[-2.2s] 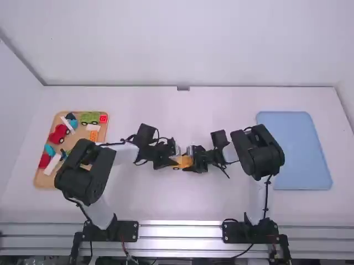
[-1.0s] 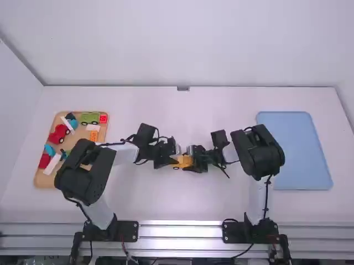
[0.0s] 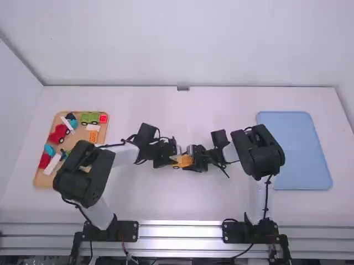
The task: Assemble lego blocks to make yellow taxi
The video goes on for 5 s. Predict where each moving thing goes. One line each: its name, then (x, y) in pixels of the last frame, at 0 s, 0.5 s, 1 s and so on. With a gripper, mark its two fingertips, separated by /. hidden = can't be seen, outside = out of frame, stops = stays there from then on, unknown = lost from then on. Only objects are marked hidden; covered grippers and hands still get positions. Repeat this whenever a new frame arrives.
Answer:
robot's left gripper: (176, 153)/(176, 162) (176, 147)/(177, 160) (178, 152)/(178, 152) (178, 160)/(178, 160) (178, 161)/(178, 161) (180, 161)/(180, 161) (179, 160)/(179, 160) (178, 153)/(179, 156) (162, 120)/(174, 139) (152, 118)/(168, 133) (121, 118)/(146, 121)
robot's right gripper: (183, 168)/(182, 156) (183, 168)/(182, 156) (183, 168)/(182, 156) (183, 168)/(182, 156) (183, 168)/(182, 157) (183, 169)/(182, 157) (183, 168)/(182, 157) (183, 165)/(182, 153) (183, 165)/(183, 152) (185, 167)/(187, 148) (195, 160)/(200, 140)

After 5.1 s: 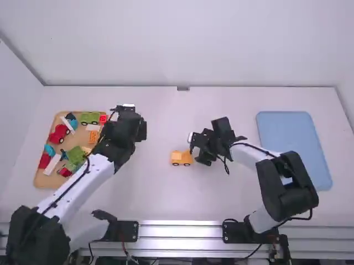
robot's left gripper: (114, 122)/(139, 123) (79, 133)/(105, 123) (78, 141)/(102, 128) (65, 147)/(86, 132) (80, 152)/(99, 138) (86, 153)/(97, 142) (87, 154)/(96, 144) (86, 155)/(94, 146) (83, 160)/(91, 150) (87, 157)/(94, 149) (89, 155)/(93, 151)
robot's right gripper: (195, 158)/(200, 138) (189, 153)/(193, 132) (189, 153)/(193, 132) (187, 151)/(191, 130) stops

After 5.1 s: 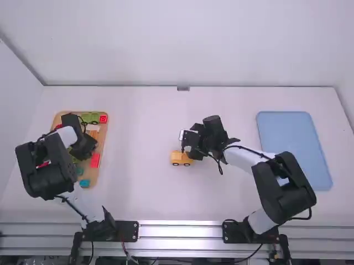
robot's left gripper: (90, 154)/(92, 152) (86, 149)/(89, 146) (119, 117)/(123, 117) (160, 124)/(163, 127) (168, 129)/(171, 132) (168, 131)/(171, 134) (171, 131)/(173, 134) (172, 131)/(175, 134) (172, 131)/(175, 134) (166, 124)/(182, 140) (165, 118)/(178, 135)
robot's right gripper: (187, 151)/(191, 130) (183, 146)/(191, 126) (175, 121)/(188, 105) (178, 123)/(189, 111) (180, 125)/(186, 116) (176, 130)/(180, 124) (176, 130)/(181, 125) (173, 131)/(177, 128) (174, 130)/(176, 128) (175, 129)/(177, 127) (182, 126)/(184, 123)

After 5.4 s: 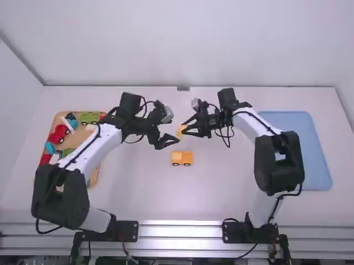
yellow curved lego block: (181, 131) (180, 133) (179, 135) (178, 136) (178, 136) (178, 136) (178, 135) (177, 132) (182, 131) (190, 134) (202, 143)
robot's left gripper: (172, 121)/(179, 140) (175, 127)/(179, 147) (177, 132)/(179, 145) (176, 134)/(178, 143) (179, 136)/(180, 144) (179, 136)/(180, 144) (179, 137)/(180, 143) (177, 134)/(178, 140) (181, 133)/(184, 139) (186, 133)/(189, 139) (200, 143)/(202, 149)
robot's right gripper: (183, 131)/(183, 126) (180, 138)/(179, 133) (180, 138)/(178, 132) (179, 138)/(178, 132) (179, 138)/(178, 132) (180, 138)/(178, 132) (180, 139)/(178, 132) (189, 138)/(187, 118) (202, 115)/(213, 100) (214, 119)/(234, 108) (226, 131)/(250, 124)

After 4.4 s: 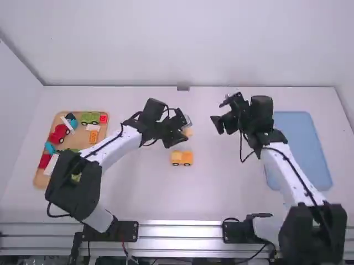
yellow curved lego block: (187, 132) (202, 142) (203, 147) (204, 153) (205, 158) stops
robot's left gripper: (185, 133)/(187, 138) (198, 142)/(200, 148) (205, 154)/(205, 161) (204, 156)/(204, 162) (204, 153)/(204, 164) (201, 145)/(202, 165) (190, 130)/(193, 149) (173, 128)/(178, 148) (162, 125)/(169, 146) (156, 127)/(164, 148) (156, 130)/(164, 151)
robot's right gripper: (210, 116)/(230, 105) (224, 130)/(248, 122) (233, 133)/(259, 129) (230, 132)/(255, 128) (230, 132)/(255, 127) (230, 132)/(255, 127) (229, 131)/(254, 125) (212, 128)/(233, 116) (206, 134)/(222, 120) (208, 134)/(224, 119) (204, 145)/(214, 126)

